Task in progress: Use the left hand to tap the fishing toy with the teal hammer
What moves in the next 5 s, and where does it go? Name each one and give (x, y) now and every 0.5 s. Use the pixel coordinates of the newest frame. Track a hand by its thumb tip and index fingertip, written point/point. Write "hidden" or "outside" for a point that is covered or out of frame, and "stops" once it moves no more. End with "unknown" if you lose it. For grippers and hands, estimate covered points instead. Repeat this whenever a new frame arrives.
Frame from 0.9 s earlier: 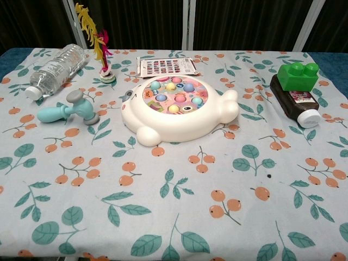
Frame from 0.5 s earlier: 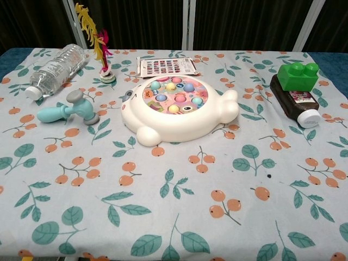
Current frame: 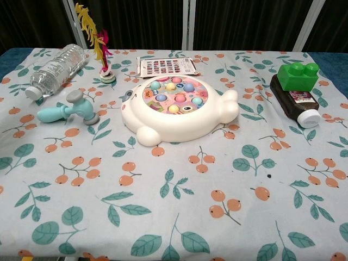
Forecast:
teal toy hammer: (71, 110) (71, 110) (71, 110) (71, 110) (71, 110) (71, 109) (75, 104) (88, 77) (130, 59) (139, 73) (145, 81)
left robot hand: outside (57, 118)/(69, 89) (60, 121)/(65, 101) (65, 118)/(68, 105) (70, 117)/(71, 105) (72, 114)/(73, 105) (75, 109)/(76, 101) (86, 83)/(88, 73) (128, 65)/(131, 54) (138, 78)/(142, 69) (146, 86)/(150, 77)

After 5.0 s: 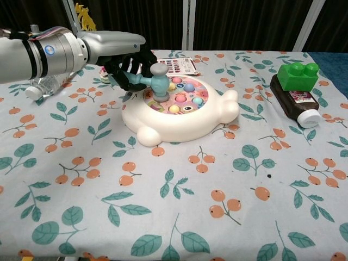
teal toy hammer: (145, 81) (140, 64) (141, 65) (137, 66) (111, 61) (75, 97) (70, 109) (67, 108) stops
left robot hand: (146, 86)/(150, 77) (141, 67)/(144, 59) (142, 71)/(143, 61) (139, 72)/(139, 62) (114, 68)/(114, 57) (77, 103)/(78, 93) (71, 115)/(75, 103) (69, 115)/(74, 106) (66, 123)/(79, 101) (62, 115)/(80, 87) outside

